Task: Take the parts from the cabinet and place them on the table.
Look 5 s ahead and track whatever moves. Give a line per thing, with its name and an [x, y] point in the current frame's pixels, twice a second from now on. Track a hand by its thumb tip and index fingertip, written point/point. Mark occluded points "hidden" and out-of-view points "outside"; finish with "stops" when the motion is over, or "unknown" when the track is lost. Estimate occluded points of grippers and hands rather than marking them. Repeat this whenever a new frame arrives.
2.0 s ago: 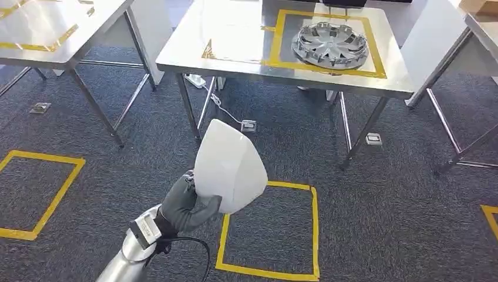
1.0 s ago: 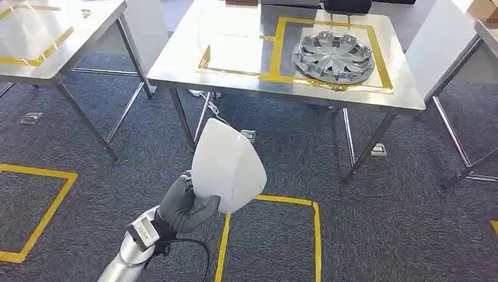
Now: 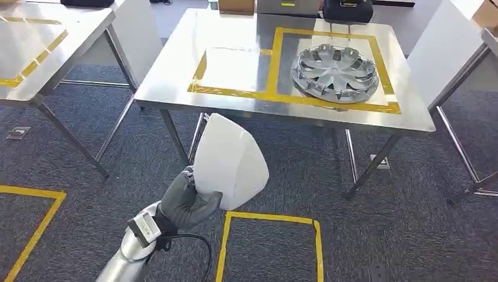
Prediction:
white curved plastic cover: [229, 162] [224, 163] [221, 167] [222, 169] [219, 170] [221, 170] [216, 172] [218, 172] [223, 163] [249, 143] [245, 139]
left robot hand: [220, 193]/[204, 167] [216, 193]/[199, 168] [212, 196]/[196, 171] [213, 197]/[197, 172] [211, 199]/[195, 174] [213, 199]/[196, 174] [208, 203]/[192, 178] [210, 203]/[195, 178] [218, 191]/[206, 171] [245, 163]/[243, 149] [251, 156]/[257, 145]

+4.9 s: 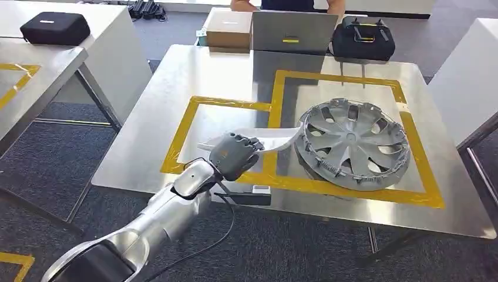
white curved plastic cover: [251, 140] [228, 138] [221, 141] [226, 143] [226, 141] [227, 140] [224, 140] [221, 139] [228, 130] [229, 115] [230, 101]
left robot hand: [256, 157]/[262, 146] [234, 153]/[241, 142] [227, 153]/[235, 134] [233, 149]/[236, 113] [224, 137]/[225, 99] [189, 136]/[213, 103] [166, 146]/[203, 113] [164, 155]/[204, 119] [171, 163]/[205, 133] [182, 176]/[199, 164] [193, 190]/[192, 195]

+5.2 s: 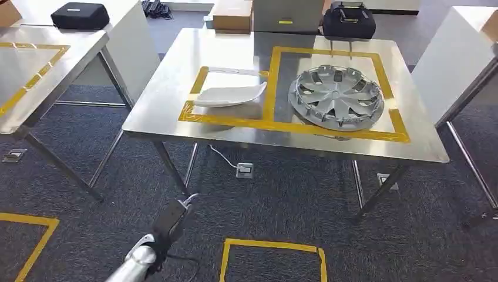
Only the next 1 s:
white curved plastic cover: [230, 95] [239, 81] [235, 70]

